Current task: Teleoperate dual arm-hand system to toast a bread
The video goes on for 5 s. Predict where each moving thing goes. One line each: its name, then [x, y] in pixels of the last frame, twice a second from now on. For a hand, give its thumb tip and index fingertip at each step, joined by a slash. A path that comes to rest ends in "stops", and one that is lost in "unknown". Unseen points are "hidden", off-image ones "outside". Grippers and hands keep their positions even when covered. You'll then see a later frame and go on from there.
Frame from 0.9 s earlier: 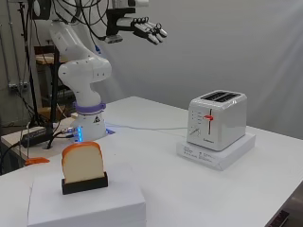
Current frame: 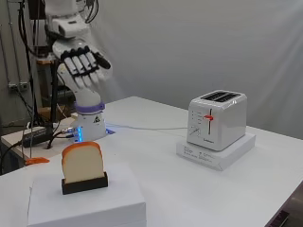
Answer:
slice of toy bread: [83, 165] [83, 165] [83, 164] [108, 115] [180, 64] [212, 71] [220, 59] [213, 69] [215, 76] [220, 80] [223, 84]
five-fingered robot hand: [109, 67]/[103, 79] [102, 101]/[99, 120] [95, 140]/[88, 162] [112, 101]/[113, 99] [169, 51]/[188, 53] [205, 60]/[219, 62] [215, 52]/[226, 54] [204, 58]/[218, 61] [206, 64]/[220, 67] [214, 69]/[225, 73] [218, 74]/[229, 77]

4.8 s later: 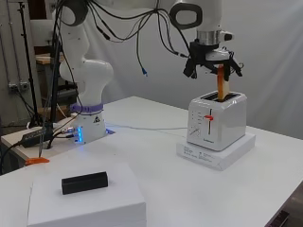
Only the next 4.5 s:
slice of toy bread: [223, 82] [224, 87] [225, 93] [226, 98] [226, 98] [226, 98] [226, 98] [226, 104] [226, 108] [226, 109]
red toaster lever: [208, 118] [208, 118] [208, 118] [208, 118] [208, 118] [208, 118] [208, 118] [207, 129] hidden [207, 131]
five-fingered robot hand: [218, 72]/[228, 76] [218, 76]/[229, 80] [223, 66]/[237, 69] [223, 64]/[239, 63] [214, 94]/[226, 93] [211, 106]/[220, 114] [210, 116]/[221, 128] [209, 123]/[224, 141] [209, 122]/[225, 138] [201, 61]/[218, 64]

